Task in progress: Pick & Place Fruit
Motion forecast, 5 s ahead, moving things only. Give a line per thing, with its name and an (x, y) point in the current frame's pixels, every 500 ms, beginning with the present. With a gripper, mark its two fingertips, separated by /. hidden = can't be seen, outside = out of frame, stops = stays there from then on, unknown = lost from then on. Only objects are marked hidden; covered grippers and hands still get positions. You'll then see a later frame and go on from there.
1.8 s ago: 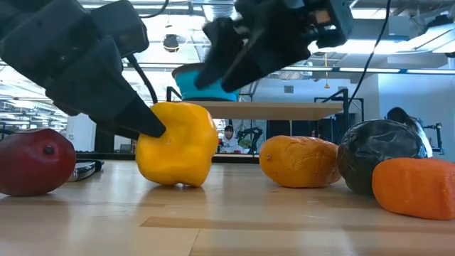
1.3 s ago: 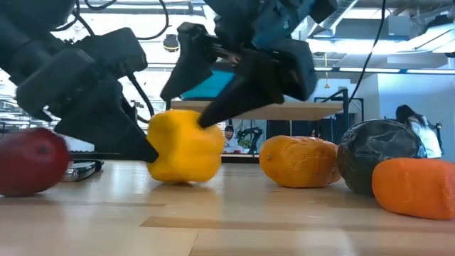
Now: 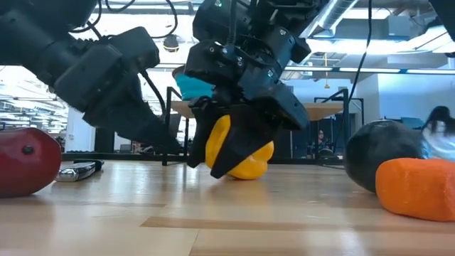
yellow bell pepper: (240, 146) (239, 106) (232, 14) (201, 22) (194, 42) (189, 58) (190, 68) stops
robot's left gripper: (174, 150)/(176, 147) (152, 108)/(147, 96) (154, 83)/(159, 71) (154, 80)/(162, 69) (155, 79)/(163, 67) (155, 78)/(164, 65) (155, 78)/(164, 65) (156, 77)/(165, 64) (155, 77)/(164, 64) (157, 77)/(166, 64) (160, 78)/(172, 65)
robot's right gripper: (214, 174)/(192, 166) (201, 111)/(192, 116) outside/(207, 6) (180, 3)/(188, 18) (167, 33)/(177, 44) (170, 49)/(181, 59) (168, 53)/(182, 63) (180, 15)/(192, 27) outside/(257, 5) (443, 100)/(402, 106) (421, 166)/(376, 156)

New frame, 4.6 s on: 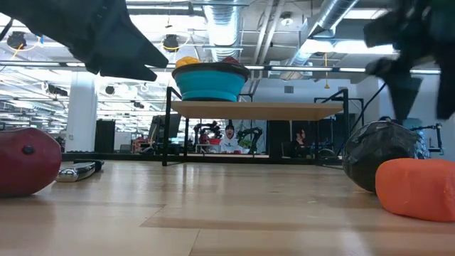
wrinkled orange oblong fruit: hidden hidden hidden (235, 21) (217, 32) (216, 58) hidden hidden hidden hidden hidden
dark avocado: (386, 157) (386, 157) (386, 157) (386, 157) (386, 157) (386, 157) (386, 157) (386, 157) (386, 157) (377, 157) (355, 157)
robot's left gripper: (157, 77)/(168, 64) (161, 78)/(172, 65) (161, 79)/(172, 65) (161, 79)/(172, 65) (163, 77)/(174, 61) (164, 74)/(176, 57) (164, 73)/(176, 56) (166, 74)/(179, 56) (167, 72)/(181, 52) (168, 72)/(182, 47) (180, 54)/(190, 21)
robot's right gripper: (439, 119)/(400, 120) (415, 176)/(369, 163) (383, 154)/(361, 152) outside/(217, 7) (206, 42)/(211, 50) (205, 63)/(210, 72) (204, 61)/(209, 73) (209, 36)/(214, 52) outside/(232, 10) (377, 39)/(339, 64) outside/(409, 172)

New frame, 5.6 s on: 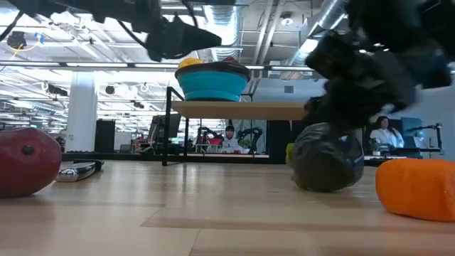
dark avocado: (328, 157) (328, 157) (328, 157) (328, 157) (328, 157) (329, 154) (320, 136) (268, 92) (216, 49) (203, 55) (202, 60)
green grapes: (302, 164) (302, 164) (302, 164) (302, 164) (303, 164) (305, 162) (298, 143) (253, 96) (209, 50) (197, 55) (196, 60)
robot's left gripper: (223, 40)/outside (269, 75)/(269, 39) (297, 138)/(282, 128) (333, 134)/(309, 126) (332, 151)/(309, 141) (345, 166)/(315, 144) (338, 135)/(327, 122) outside (206, 37)/(215, 34) (200, 60)/(209, 58) (199, 60)/(212, 57)
robot's right gripper: (290, 142)/(284, 145) (321, 69)/(314, 76) (362, 12)/(352, 25) outside outside outside outside outside outside outside outside

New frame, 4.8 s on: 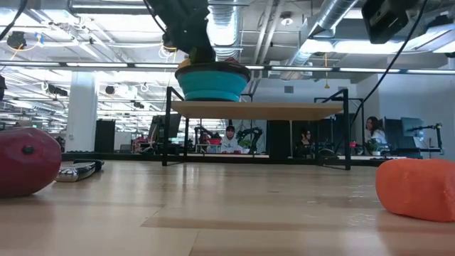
bright orange blocky fruit: (421, 189) (421, 189) (421, 189) (421, 189) (421, 189) (357, 98) (246, 31) (225, 32) (227, 41) hidden hidden
robot's left gripper: (201, 59)/(211, 57) (198, 49)/(211, 44) (207, 25)/(215, 16) (181, 10)/outside (159, 68)/(151, 49) (162, 65)/(154, 44) (166, 60)/(160, 38) (171, 48)/(166, 20) (172, 45)/(167, 16) (173, 43)/(168, 15) (169, 36)/(161, 5)
robot's right gripper: outside outside outside (425, 67)/(368, 95) outside/(368, 203) (388, 119)/(351, 127) (220, 10)/(222, 25) (205, 20)/(213, 29) (219, 44)/(227, 51) (215, 43)/(225, 52) outside/(225, 5)

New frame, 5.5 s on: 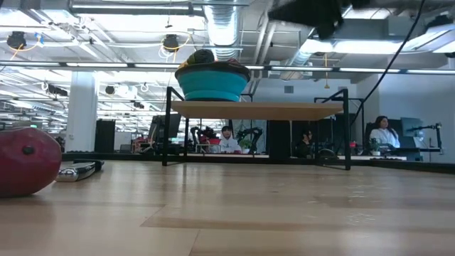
dark red mango: (20, 162) (20, 162) (26, 162) (43, 162) (61, 155) (108, 122) (175, 74) (203, 59) hidden hidden hidden
robot's left gripper: outside outside outside (64, 164)/outside (98, 180)/(59, 186) (182, 36)/(178, 4) (202, 33)/(210, 24) (208, 63)/(217, 57) (209, 62)/(221, 54) (210, 50)/(223, 40) (214, 40)/(226, 29)
robot's right gripper: outside/(268, 15) (261, 28)/(258, 57) (256, 24)/(254, 55) (255, 22)/(253, 53) (255, 22)/(253, 52) (255, 21)/(253, 52) (255, 21)/(253, 52) (252, 25)/(251, 55) stops

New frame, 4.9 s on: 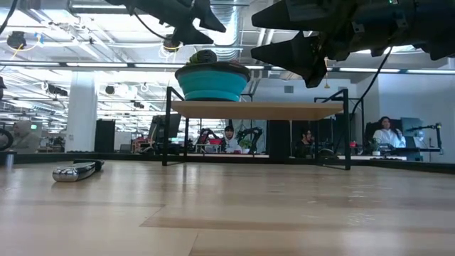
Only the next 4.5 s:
metal-handled knife: (78, 171) (78, 171) (78, 171) (78, 171) (78, 171) (78, 171) (78, 171) (97, 170) (117, 170) (131, 169)
robot's left gripper: (214, 42)/(225, 31) outside outside (116, 50)/(99, 25) (74, 148)/(86, 125) (79, 150)/(93, 131) (72, 156)/(83, 140) (76, 168)/(104, 146) (100, 178)/(124, 168) (133, 167)/(148, 158)
robot's right gripper: (252, 24)/(252, 55) (252, 24)/(251, 55) (262, 5)/(258, 40) (303, 52)/(295, 76) (294, 70)/(290, 91) (287, 73)/(285, 93) (285, 69)/(284, 90) (285, 69)/(284, 90) (285, 68)/(283, 89) (283, 64)/(282, 86)

